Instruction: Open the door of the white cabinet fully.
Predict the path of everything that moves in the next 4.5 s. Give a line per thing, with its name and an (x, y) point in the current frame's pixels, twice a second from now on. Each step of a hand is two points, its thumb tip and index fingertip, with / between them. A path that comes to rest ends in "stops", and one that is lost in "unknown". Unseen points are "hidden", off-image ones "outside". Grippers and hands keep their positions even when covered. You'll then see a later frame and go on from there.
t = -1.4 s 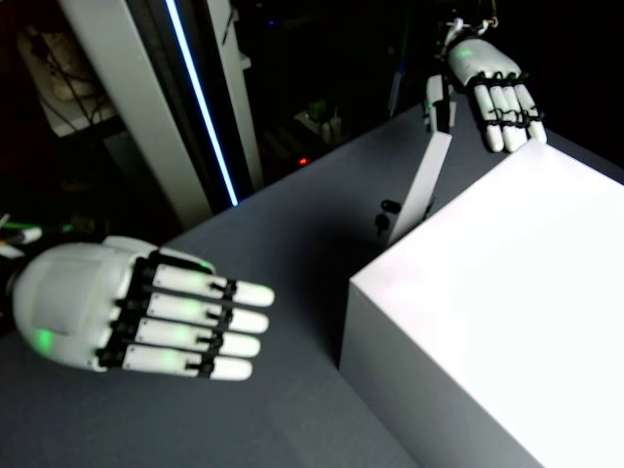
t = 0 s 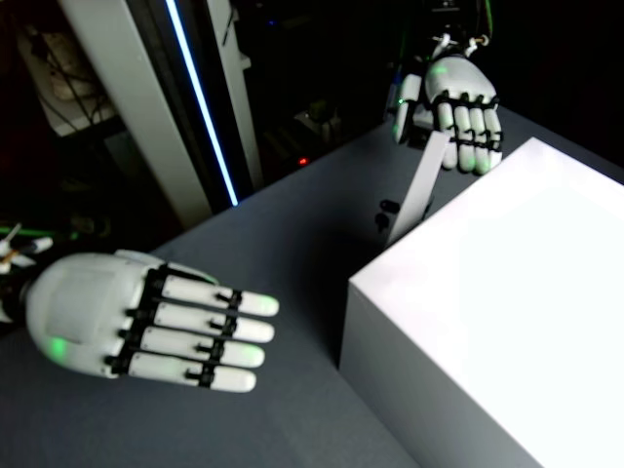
white cabinet door: (414, 205) (403, 206) (390, 208) (369, 213) (347, 219) (327, 226) (310, 238) (294, 250) (283, 258) (281, 259)
left robot hand: (218, 285)/(278, 306) (219, 284)/(279, 306) (220, 283)/(280, 306) (220, 285)/(280, 307) (220, 286)/(280, 309) (221, 286)/(280, 310) (223, 279)/(281, 308) (226, 272)/(281, 307) (225, 272)/(280, 310) (221, 281)/(276, 321)
right robot hand: (398, 142)/(449, 168) (390, 145)/(433, 170) (380, 148)/(415, 174) (362, 155)/(389, 181) (344, 162)/(363, 188) (327, 168)/(337, 194) (312, 172)/(313, 200) (298, 175)/(289, 205) (312, 169)/(310, 201) (370, 148)/(397, 181)

